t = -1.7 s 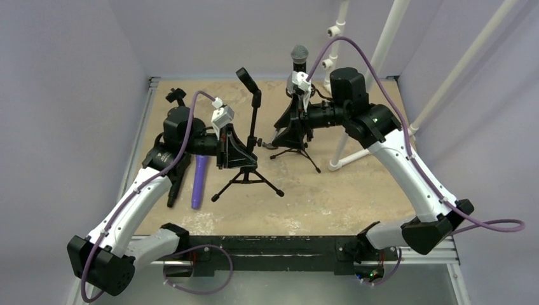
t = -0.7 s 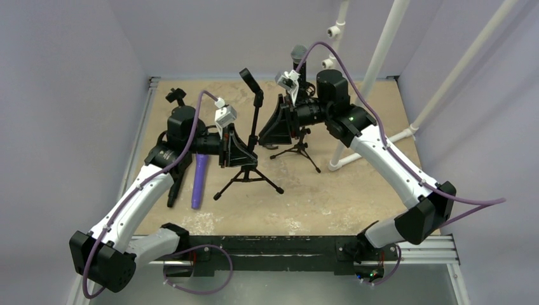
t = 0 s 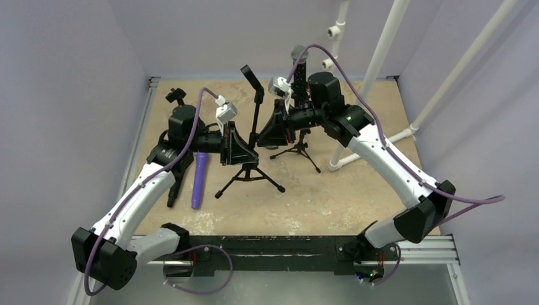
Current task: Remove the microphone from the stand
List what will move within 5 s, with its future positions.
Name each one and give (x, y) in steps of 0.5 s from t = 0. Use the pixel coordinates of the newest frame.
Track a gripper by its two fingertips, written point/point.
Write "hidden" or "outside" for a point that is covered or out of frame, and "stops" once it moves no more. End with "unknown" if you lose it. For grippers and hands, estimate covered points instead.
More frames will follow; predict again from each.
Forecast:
black tripod stand with mic clip: (252, 136) (254, 131) (255, 128) (253, 142) (247, 140) (240, 121) (236, 106) (237, 108) (236, 102) (236, 103) (237, 109)
robot's left gripper: (259, 156)/(259, 158) (264, 149)/(264, 150) (263, 149)/(263, 151) (260, 154)/(260, 156) (258, 153)/(259, 156) (250, 135)/(251, 137) (238, 107)/(240, 108) (239, 110)/(241, 111) (236, 102)/(239, 103) stops
robot's right gripper: (257, 142)/(257, 138) (261, 132)/(262, 126) (266, 145)/(269, 123) (270, 140)/(274, 121) (267, 144)/(268, 127) (276, 141)/(279, 123) (281, 140)/(285, 122) (284, 143)/(288, 125) stops

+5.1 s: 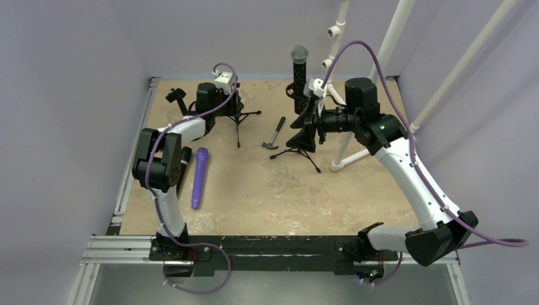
black glitter microphone with silver head: (300, 78) (300, 78) (300, 78) (300, 78) (300, 78) (300, 78) (300, 78) (300, 78) (298, 81) (295, 83) (288, 77)
robot's left gripper: (234, 103)/(243, 106) (227, 103)/(242, 108) (217, 104)/(236, 112) (215, 116)/(234, 128) (213, 118)/(233, 132) (213, 120)/(233, 134) (214, 122)/(233, 137) (215, 122)/(234, 138) (221, 122)/(238, 140) (247, 130)/(259, 150) (269, 130)/(282, 146)
robot's right gripper: (287, 143)/(291, 126) (288, 142)/(293, 124) (292, 144)/(300, 125) (289, 138)/(302, 118) (296, 121)/(316, 105) (295, 116)/(314, 104) (298, 113)/(314, 105) (298, 114)/(307, 110) (297, 115)/(305, 111) (294, 119)/(303, 115) (288, 110)/(296, 106)

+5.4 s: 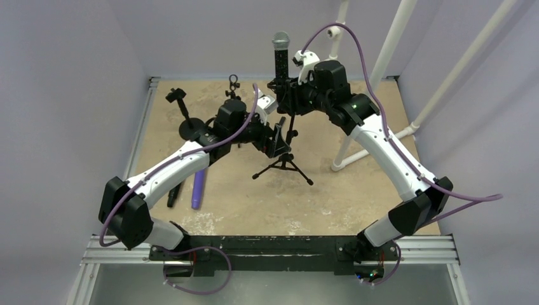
black glitter microphone with silver head: (282, 72) (282, 72) (283, 72) (285, 70) (278, 63) (266, 57) (265, 62) (269, 71) (265, 81) (261, 95) (257, 109)
black tripod stand with shock mount: (286, 131) (285, 134) (284, 133) (282, 134) (275, 130) (267, 126) (264, 129) (264, 134) (268, 140) (280, 149) (287, 156)
robot's left gripper: (276, 135)/(290, 149) (285, 145)/(293, 152) (289, 147)/(292, 149) (289, 148)/(291, 151) (283, 143)/(285, 146) (273, 136)/(275, 140) (269, 143)/(270, 147) (269, 147)/(271, 151) (267, 146)/(270, 151) (250, 135)/(259, 156) (233, 111)/(246, 128)
robot's right gripper: (282, 104)/(290, 101) (281, 105)/(289, 102) (282, 105)/(290, 102) (281, 105)/(289, 102) (273, 110)/(289, 101) (273, 121)/(285, 109) (272, 118)/(283, 106) (269, 112)/(273, 108) (267, 114)/(270, 110) (273, 129)/(276, 125) (273, 141)/(275, 136)

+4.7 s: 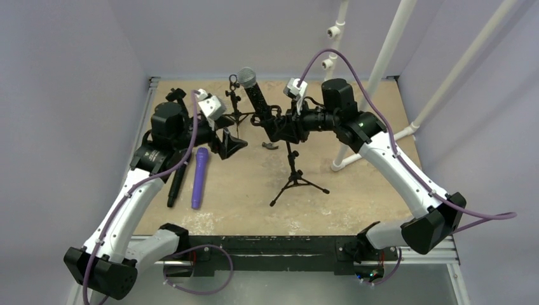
black glitter microphone with silver head: (260, 104) (253, 113) (252, 119) (252, 123) (252, 128) (253, 133) stops
black tripod stand with shock mount: (288, 154) (285, 158) (283, 161) (281, 163) (278, 165) (276, 168) (275, 169) (275, 169) (275, 169) (275, 169) (279, 163)
robot's left gripper: (235, 123)/(247, 142) (239, 104)/(251, 121) (246, 98)/(253, 110) (249, 106)/(253, 111) (253, 115)/(256, 122) (255, 123)/(258, 133) stops
robot's right gripper: (274, 135)/(276, 130) (273, 144)/(274, 139) (271, 146)/(272, 141) (271, 146)/(271, 140) (272, 155)/(272, 149) (282, 173)/(284, 146) (293, 159)/(298, 128) (268, 133)/(278, 115) (264, 140)/(272, 124) (264, 141)/(269, 129) (267, 130)/(268, 128)

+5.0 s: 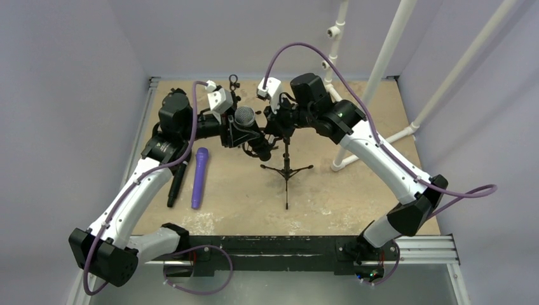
black glitter microphone with silver head: (253, 133) (253, 126) (240, 117) (219, 122) (220, 154) (222, 172) (220, 177) stops
robot's left gripper: (256, 123)/(259, 133) (256, 116)/(259, 125) (245, 104)/(249, 114) (215, 108)/(222, 118) (220, 145)/(227, 149) (222, 164)/(230, 165) (220, 168)/(228, 168) (218, 169)/(227, 169) (216, 167)/(228, 167) (216, 146)/(227, 149) (214, 140)/(225, 150)
robot's right gripper: (267, 129)/(268, 127) (271, 130)/(272, 128) (272, 132)/(273, 130) (273, 132)/(274, 130) (273, 132)/(274, 130) (275, 133)/(277, 131) (276, 136)/(277, 134) (276, 136)/(277, 134) (277, 137)/(278, 134) (276, 146)/(282, 130) (288, 151)/(295, 132)

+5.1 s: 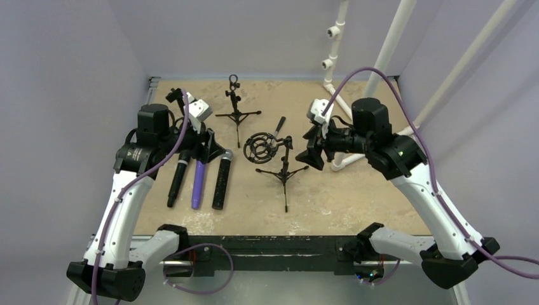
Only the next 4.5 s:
black tripod stand with shock mount: (276, 166) (276, 166) (276, 162) (274, 143) (272, 117) (272, 117) (267, 117) (262, 118) (255, 129) (253, 136)
robot's left gripper: (213, 138)/(225, 150) (208, 133)/(224, 149) (208, 135)/(225, 151) (215, 131)/(233, 149) (241, 125)/(258, 144) (262, 127)/(279, 141) (275, 136)/(279, 140) (276, 141)/(279, 144) (266, 151)/(267, 155) (267, 157)/(267, 160)
robot's right gripper: (295, 157)/(303, 137) (289, 167)/(294, 152) (278, 155)/(279, 151) (276, 120)/(277, 118) (274, 102)/(276, 101) (277, 98)/(279, 98) (277, 99)/(279, 99) (277, 101)/(288, 98) (278, 132)/(282, 121) (276, 144)/(274, 132)

